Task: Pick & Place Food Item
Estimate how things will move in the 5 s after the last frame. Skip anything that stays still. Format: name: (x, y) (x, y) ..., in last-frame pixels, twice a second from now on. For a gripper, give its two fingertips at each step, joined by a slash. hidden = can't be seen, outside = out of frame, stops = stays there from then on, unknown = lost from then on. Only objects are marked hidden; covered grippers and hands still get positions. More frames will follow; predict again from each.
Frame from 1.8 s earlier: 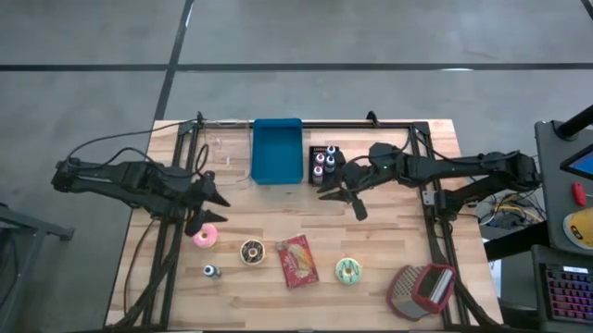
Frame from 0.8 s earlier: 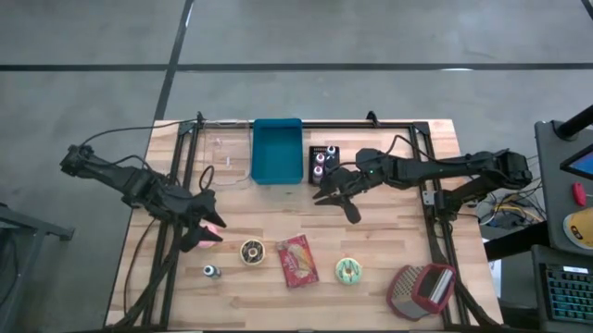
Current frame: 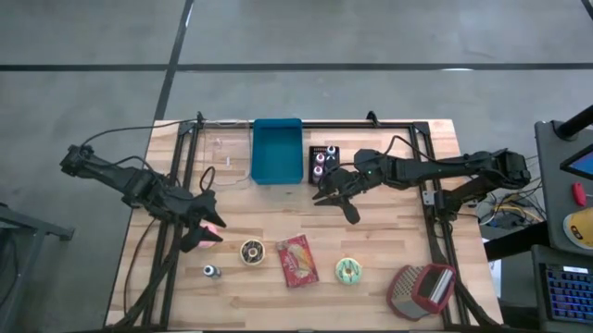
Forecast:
small white-capped bottle: (212, 272) (212, 272) (212, 272) (212, 272) (212, 272) (212, 272) (212, 272) (212, 272) (213, 270) (214, 267) (229, 256)
robot's left gripper: (226, 227)/(222, 240) (220, 218)/(219, 232) (209, 239)/(208, 253) (201, 249)/(202, 265) (202, 257)/(199, 274) (208, 262)/(204, 279) (210, 261)/(207, 277) (210, 262)/(208, 272) (210, 263)/(210, 266) (211, 262)/(211, 265) (222, 260)/(221, 262)

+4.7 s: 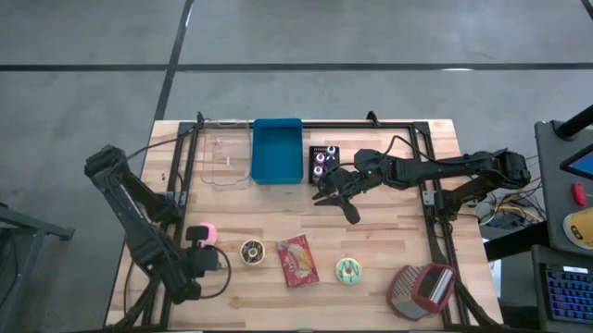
small white-capped bottle: (214, 266) (239, 250) (263, 233) (277, 221) (290, 208) (299, 201) stops
robot's left gripper: (212, 262)/(212, 265) (230, 253)/(230, 256) (257, 226)/(256, 229) (281, 205)/(280, 208) (295, 193)/(294, 195) (297, 191)/(296, 193) (298, 192)/(297, 194) (298, 191)/(297, 196) (293, 190)/(291, 197) (282, 187)/(279, 195) (245, 191)/(242, 199)

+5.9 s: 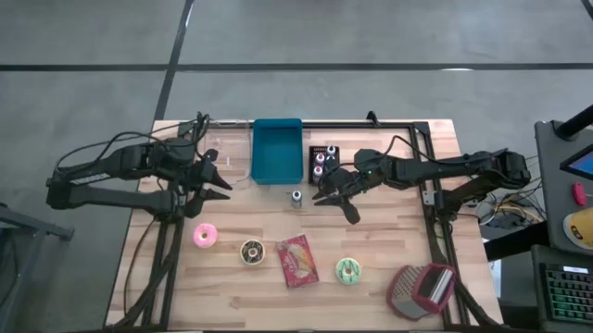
robot's right gripper: (314, 204)/(313, 200) (314, 204)/(313, 199) (306, 193)/(306, 189) (303, 193)/(304, 189) (306, 191)/(308, 180) (314, 201)/(317, 191) (308, 199)/(310, 187) (298, 201)/(298, 188) stops

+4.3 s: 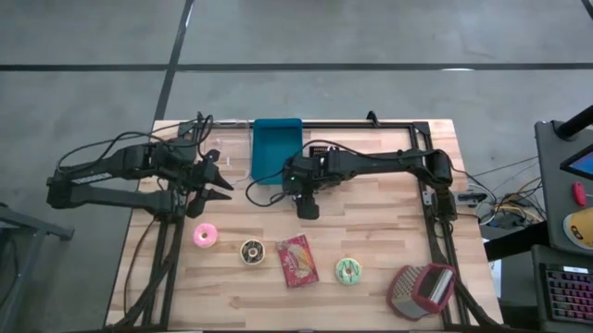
small white-capped bottle: (296, 199) (296, 199) (296, 199) (296, 199) (297, 198) (298, 196) (307, 189) (319, 177) (327, 171) (333, 172) (335, 171)
robot's right gripper: (296, 202)/(295, 190) (296, 202)/(296, 192) (295, 200)/(294, 192) (295, 196)/(295, 193) (295, 193)/(295, 193) (296, 192)/(296, 192) (309, 187)/(309, 187) (320, 169)/(320, 169) (325, 162)/(325, 162) (331, 162)/(332, 162) (335, 165)/(335, 165)

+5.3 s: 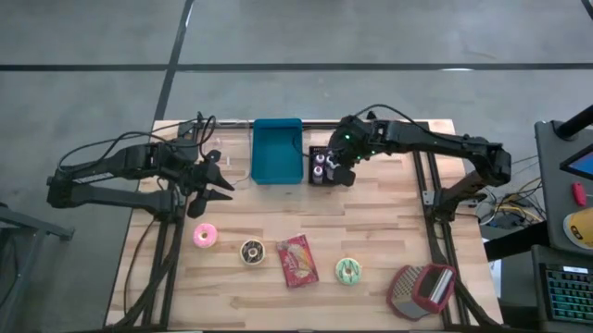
robot's right gripper: (332, 161)/(332, 161) (330, 163)/(330, 162) (328, 168)/(329, 167) (328, 170)/(328, 170) (327, 173)/(329, 170) (326, 173)/(327, 168) (326, 170)/(328, 165) (322, 166)/(324, 161) (327, 190)/(328, 184) (328, 200)/(329, 193) (332, 206)/(334, 199)

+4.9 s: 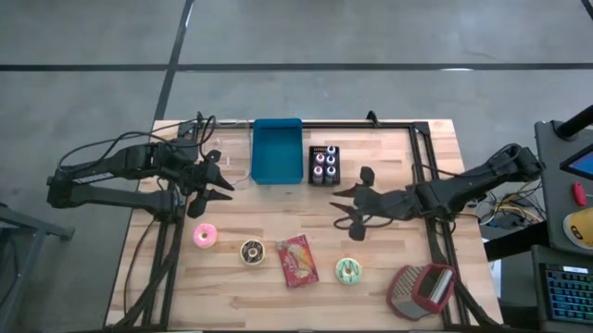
robot's right gripper: (331, 203)/(332, 195) (340, 225)/(340, 217) (340, 234)/(340, 228) (336, 239)/(336, 234) (334, 247)/(336, 241) (333, 256)/(334, 250) (317, 268)/(320, 260) (317, 268)/(322, 263) (312, 273)/(318, 268) stops

